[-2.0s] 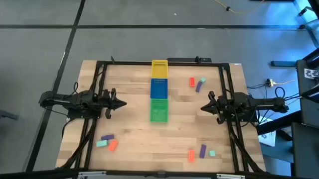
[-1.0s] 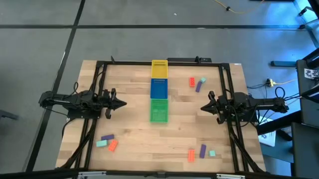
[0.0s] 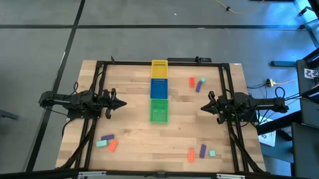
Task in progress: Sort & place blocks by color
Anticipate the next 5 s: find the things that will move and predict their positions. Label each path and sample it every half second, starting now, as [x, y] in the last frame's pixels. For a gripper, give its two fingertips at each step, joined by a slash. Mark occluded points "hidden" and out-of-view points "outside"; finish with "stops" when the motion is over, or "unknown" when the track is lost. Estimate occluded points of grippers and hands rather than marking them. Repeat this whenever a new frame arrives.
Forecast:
robot's left gripper: [127, 104]/[127, 104] [127, 104]/[127, 104] [127, 104]/[127, 104] [127, 104]/[127, 104] [127, 104]/[127, 104] [127, 104]/[127, 104] [127, 104]/[127, 104] [127, 104]/[127, 104] [127, 104]/[127, 104] [126, 99]/[126, 99] [122, 81]/[122, 81]
robot's right gripper: [201, 109]/[201, 109] [201, 109]/[201, 109] [201, 109]/[201, 109] [201, 109]/[201, 109] [201, 109]/[201, 109] [201, 109]/[201, 108] [203, 103]/[203, 103] [213, 86]/[213, 85] [207, 83]/[207, 83] [208, 83]/[208, 82] [207, 80]/[207, 80]

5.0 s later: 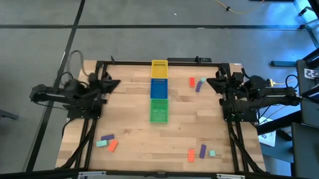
purple rectangular block: [199, 87] [199, 87] hidden hidden hidden hidden hidden [193, 84] [184, 84] [174, 84] [167, 87]
robot's left gripper: [122, 81]/[122, 81] [132, 77]/[132, 77] [131, 73]/[131, 73] [132, 71]/[132, 71] [132, 71]/[132, 71] [132, 71]/[132, 71] [132, 71]/[132, 71] [132, 71]/[132, 71] [141, 73]/[142, 77] [157, 82]/[157, 87] [166, 84]/[166, 90]
robot's right gripper: [207, 80]/[207, 80] [201, 84]/[200, 83] [195, 82]/[201, 79] [198, 88]/[206, 88] [196, 89]/[204, 90] [198, 90]/[203, 90] [203, 91]/[207, 91] [188, 86]/[190, 85] [176, 83]/[177, 81] [173, 87]/[174, 83] [167, 94]/[167, 90]

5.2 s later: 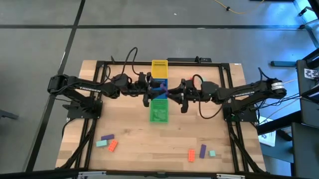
purple rectangular block: [164, 89] [164, 90] [162, 89] [151, 81] [147, 83] [143, 85] [153, 84] [157, 86] [157, 89] stops
robot's left gripper: [166, 85]/[166, 91] [166, 86]/[166, 92] [166, 87]/[166, 90] [152, 78]/[152, 81] [142, 83]/[142, 86] [144, 81]/[144, 84] [158, 77]/[159, 79] [160, 85]/[162, 87] [156, 86]/[158, 87] stops
robot's right gripper: [166, 95]/[166, 92] [166, 96]/[166, 93] [166, 96]/[166, 92] [176, 89]/[177, 81] [185, 87]/[185, 78] stops

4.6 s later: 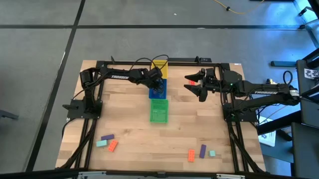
robot's left gripper: [156, 86]/[159, 87] [156, 82]/[161, 85] [154, 68]/[157, 74] [148, 81]/[148, 88] stops
robot's right gripper: [184, 85]/[185, 77] [184, 85]/[185, 77] [184, 85]/[185, 77] [184, 86]/[185, 77] [185, 87]/[185, 78] [185, 87]/[185, 78] [192, 125]/[196, 122] [205, 149]/[215, 148] [206, 152]/[215, 151] [201, 147]/[211, 147] [199, 147]/[209, 146]

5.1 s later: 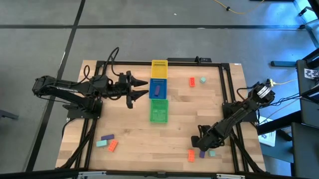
robot's right gripper: [199, 147]/[209, 146] [199, 147]/[209, 146] [204, 146]/[207, 146] [204, 146]/[205, 146] [200, 143]/[205, 142] [207, 163]/[210, 161] [210, 155]/[213, 154] [211, 159]/[214, 158] [205, 156]/[213, 155] [200, 155]/[208, 154] [199, 153]/[206, 152]

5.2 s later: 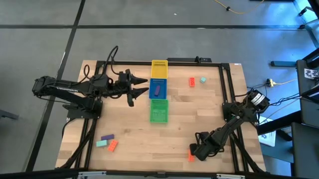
purple rectangular block: hidden hidden hidden hidden [177, 120] [173, 105] [169, 93] [165, 91] [161, 90] stops
robot's right gripper: [201, 152]/[206, 152] [202, 150]/[206, 150] [193, 138]/[195, 136] [187, 132]/[187, 130] [172, 109]/[172, 107] [170, 93]/[169, 90] [169, 92]/[169, 90] [159, 84]/[160, 82] [159, 88]/[161, 87] stops

